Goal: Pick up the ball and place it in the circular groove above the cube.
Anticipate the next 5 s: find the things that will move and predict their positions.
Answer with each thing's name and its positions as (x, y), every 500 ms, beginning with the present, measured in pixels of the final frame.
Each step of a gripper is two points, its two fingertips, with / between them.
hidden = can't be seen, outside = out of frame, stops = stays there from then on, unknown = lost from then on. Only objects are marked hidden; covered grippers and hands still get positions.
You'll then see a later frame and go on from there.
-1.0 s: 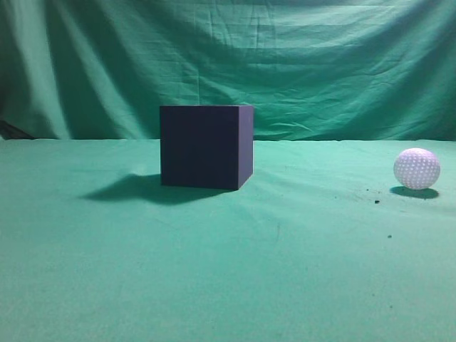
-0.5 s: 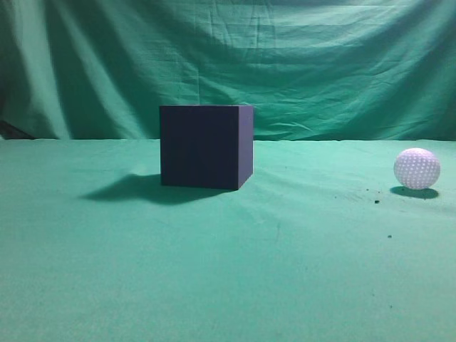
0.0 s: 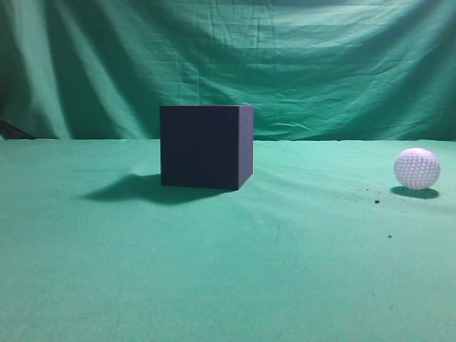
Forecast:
white dimpled ball: (417, 169) (417, 169) (417, 169) (417, 169) (417, 169) (417, 169) (417, 169) (360, 128) (291, 79) (225, 34) (214, 78)
robot's right gripper: outside outside outside outside (447, 99)/outside (389, 154)/(441, 148) (388, 169)/(428, 165) (396, 180)/(422, 177) (296, 34)/(321, 36) (211, 47)/(235, 50) (200, 89)/(224, 89)

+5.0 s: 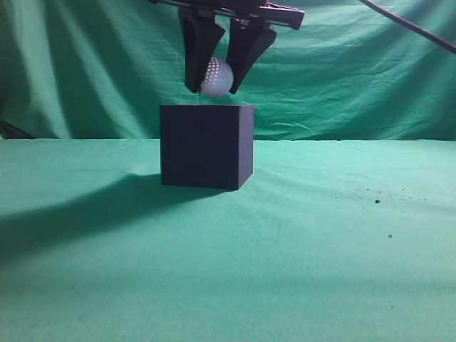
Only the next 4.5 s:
white dimpled ball: (214, 78) (225, 91) (215, 105) stops
robot's right gripper: (200, 89)/(224, 89) (176, 91)/(228, 92) outside outside outside stops

